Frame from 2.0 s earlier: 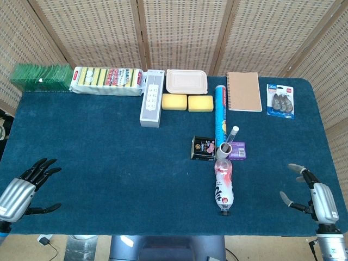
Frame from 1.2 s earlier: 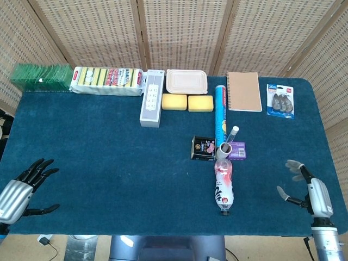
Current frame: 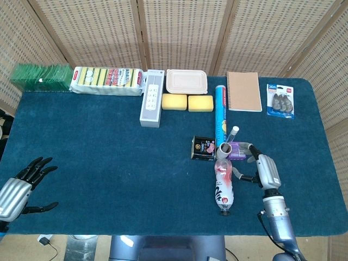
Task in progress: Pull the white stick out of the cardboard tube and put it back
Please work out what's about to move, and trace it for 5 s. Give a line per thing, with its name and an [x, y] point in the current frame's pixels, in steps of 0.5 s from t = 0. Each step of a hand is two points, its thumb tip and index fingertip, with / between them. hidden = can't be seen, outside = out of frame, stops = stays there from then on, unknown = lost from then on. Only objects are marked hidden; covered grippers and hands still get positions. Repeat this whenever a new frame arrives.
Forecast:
clear stick with white cap: [229, 141] [229, 141] [228, 141] [228, 141] [225, 142] [221, 142] [221, 141] [221, 141] [220, 143] [219, 145] [220, 141]
right robot hand: [233, 168]/[239, 145] [231, 160]/[238, 137] [227, 158]/[234, 135] [225, 155]/[232, 136] [220, 152]/[227, 137] [216, 152]/[223, 134] [217, 147]/[223, 129] [216, 148]/[223, 134] [214, 150]/[220, 136] [213, 148]/[219, 134] [217, 145]/[222, 132]

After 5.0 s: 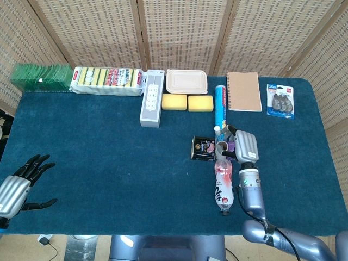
clear stick with white cap: [220, 141] [218, 144] [218, 145] [218, 145] [218, 147] [217, 146] [219, 145] [221, 143] [227, 141] [240, 134] [259, 130]
left robot hand: [57, 200]/[55, 164] [57, 200]/[55, 164] [57, 199]/[55, 164] [57, 200]/[55, 164] [57, 200]/[55, 164] [57, 200]/[55, 164] [56, 201]/[55, 165] [55, 203]/[54, 167] [55, 204]/[54, 168] [54, 206]/[53, 169] [53, 207]/[51, 170]
right robot hand: [217, 145]/[222, 132] [214, 148]/[219, 134] [213, 148]/[218, 135] [214, 148]/[218, 137] [214, 148]/[217, 140] [214, 147]/[217, 139] [214, 146]/[218, 137] [218, 142]/[223, 133] [225, 139]/[230, 130] [238, 132]/[243, 125] [256, 131]/[263, 123]

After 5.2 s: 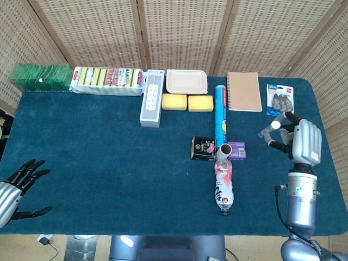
clear stick with white cap: [268, 129] [275, 131] [282, 134] [292, 138] [297, 144] [296, 149] [271, 167] [251, 178] [245, 180] [239, 173] [231, 161]
left robot hand: [52, 207]/[51, 171] [51, 207]/[50, 171] [50, 207]/[48, 170] [50, 207]/[48, 170] [50, 206]/[48, 169] [51, 207]/[50, 170] [52, 208]/[51, 171] [52, 208]/[51, 172] [52, 208]/[51, 172] [54, 209]/[55, 172] [58, 209]/[60, 173]
right robot hand: [264, 132]/[273, 122] [272, 132]/[280, 125] [277, 137]/[286, 129] [287, 140]/[295, 132] [293, 146]/[302, 139] [292, 151]/[300, 143] [268, 172]/[274, 163] [248, 183]/[253, 174] [241, 184]/[246, 175] [236, 177]/[241, 168] [228, 165]/[234, 156]

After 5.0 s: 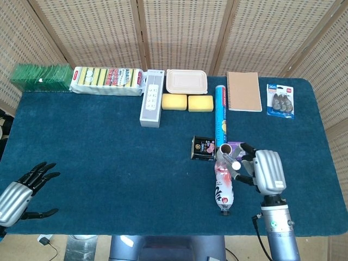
clear stick with white cap: [231, 161] [223, 154] [221, 152] [224, 150] [225, 151] [226, 151] [227, 152] [224, 153] [222, 153] [222, 150] [224, 148]
left robot hand: [58, 209]/[60, 173] [60, 208]/[62, 173] [58, 205]/[58, 169] [57, 204]/[56, 168] [56, 204]/[56, 168] [56, 203]/[55, 168] [57, 203]/[56, 167] [56, 202]/[55, 166] stops
right robot hand: [228, 165]/[234, 156] [220, 159]/[225, 148] [217, 156]/[220, 145] [221, 152]/[225, 141] [222, 152]/[227, 142] [224, 153]/[229, 143] [225, 153]/[229, 144] [221, 154]/[226, 146] [217, 154]/[223, 145] [218, 150]/[224, 140] [222, 146]/[228, 136]

